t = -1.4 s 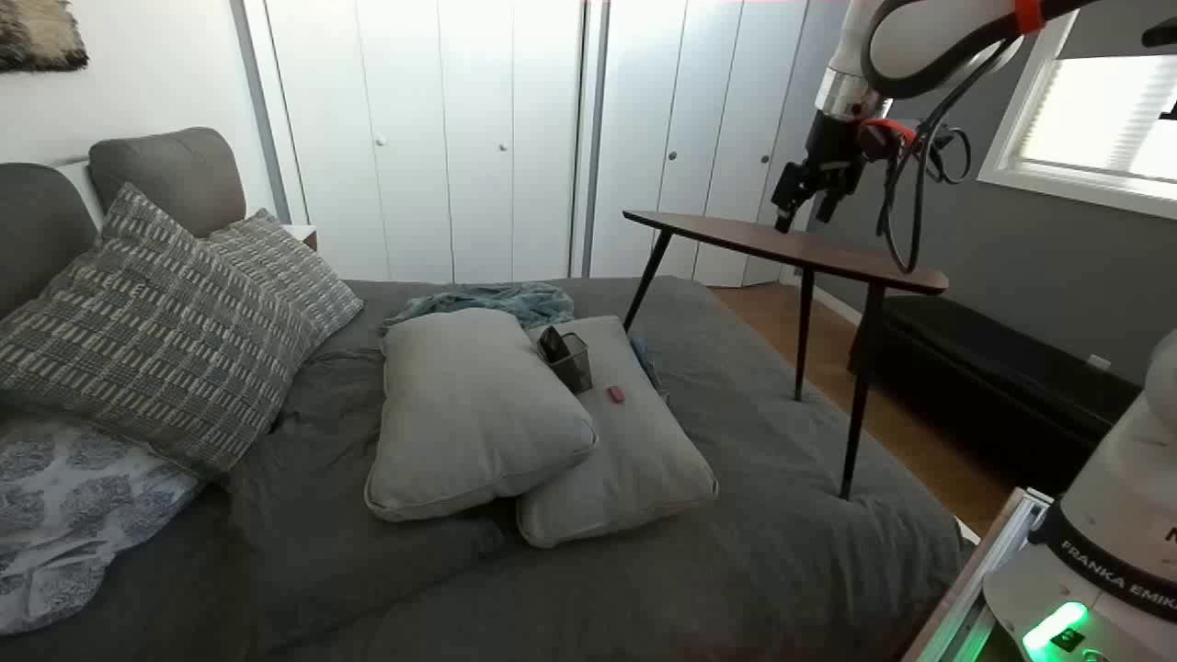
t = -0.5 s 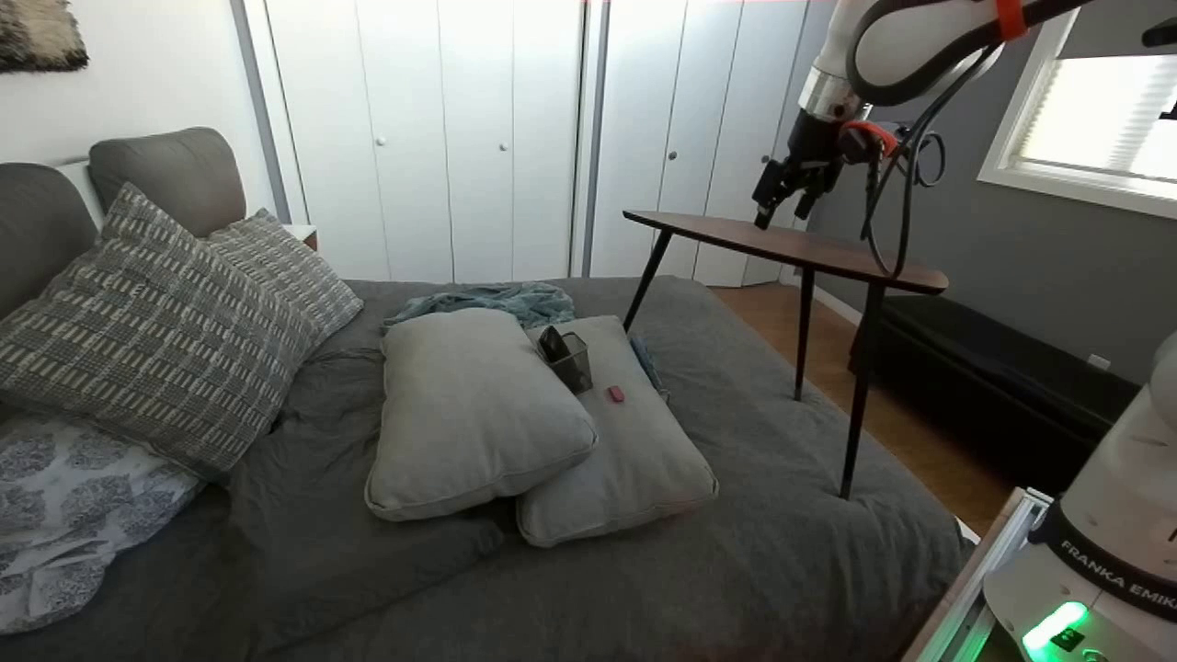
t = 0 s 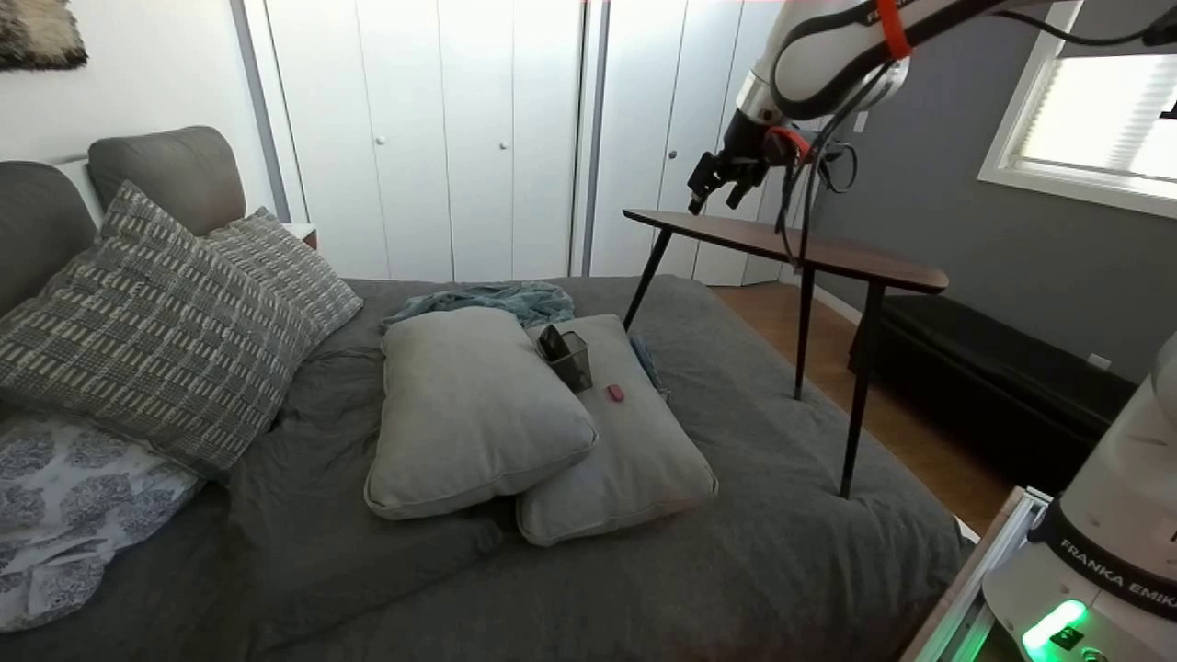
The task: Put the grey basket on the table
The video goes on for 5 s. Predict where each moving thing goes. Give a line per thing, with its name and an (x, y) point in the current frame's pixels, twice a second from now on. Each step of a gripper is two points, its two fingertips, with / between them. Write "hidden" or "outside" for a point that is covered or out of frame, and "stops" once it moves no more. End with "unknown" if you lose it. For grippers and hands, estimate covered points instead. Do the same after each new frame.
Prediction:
grey mesh basket: (568, 362) (568, 362) (568, 362) (568, 362) (568, 362) (568, 362) (568, 362) (568, 362) (567, 353) (564, 328) (560, 304)
gripper: (730, 207)/(695, 213) (666, 233)/(633, 239) (650, 235)/(619, 240) (648, 245)/(617, 250) (640, 296)/(606, 306) (635, 304)/(601, 314) (621, 320)/(585, 326) (610, 333)/(574, 337) (604, 349)/(588, 352) (597, 353)/(594, 353) (583, 308)/(581, 308)

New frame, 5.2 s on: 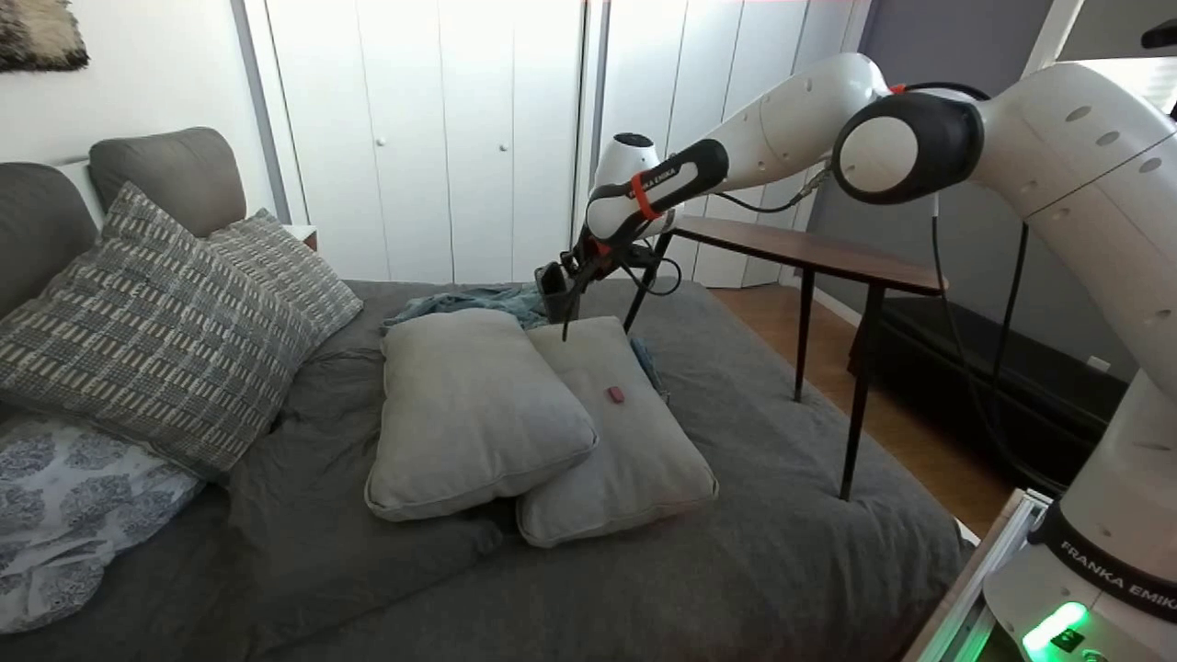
grey mesh basket: (559, 294) (588, 280) (618, 267) (636, 271) (671, 268) (723, 230) (741, 219) (766, 204) (789, 196) (791, 204) (787, 210)
gripper: (582, 289)/(579, 288) (600, 270)/(597, 269) (642, 263)/(639, 263) (661, 266)/(658, 265) (702, 263)/(699, 263) (761, 207)/(758, 206) (770, 199)/(767, 198) (804, 193)/(801, 191) (821, 189)/(818, 188) (819, 198)/(817, 196) (812, 203)/(809, 201)

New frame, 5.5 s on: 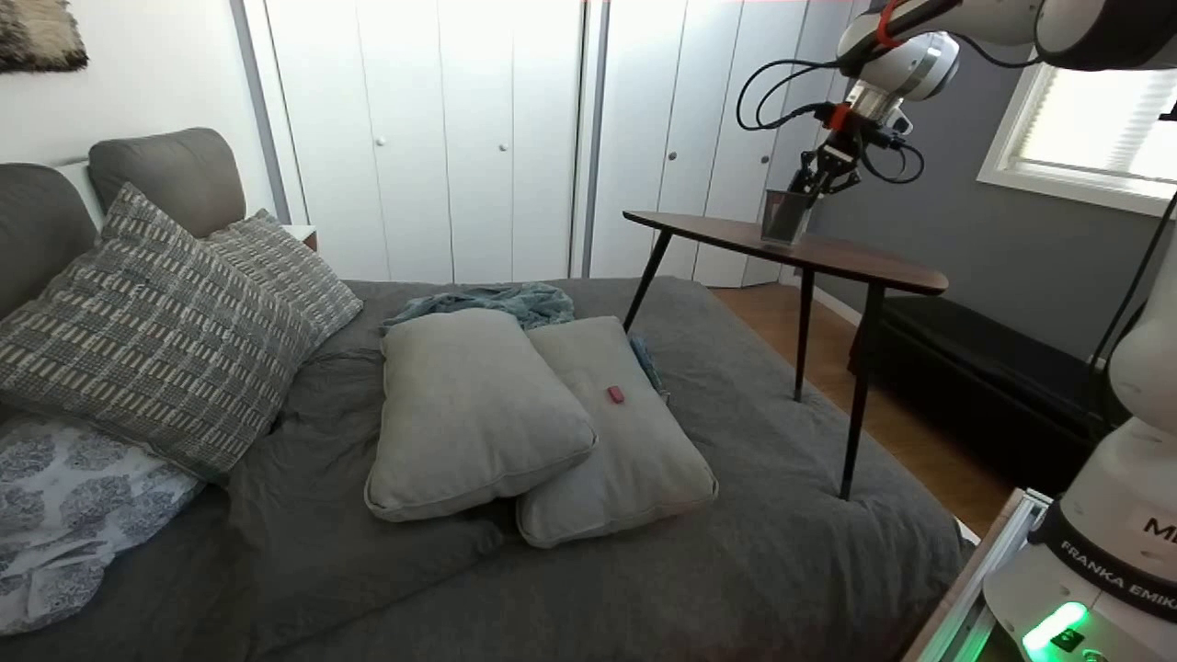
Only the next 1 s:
gripper: (810, 208)/(807, 206) (816, 207)/(805, 202) (841, 159)/(809, 141)

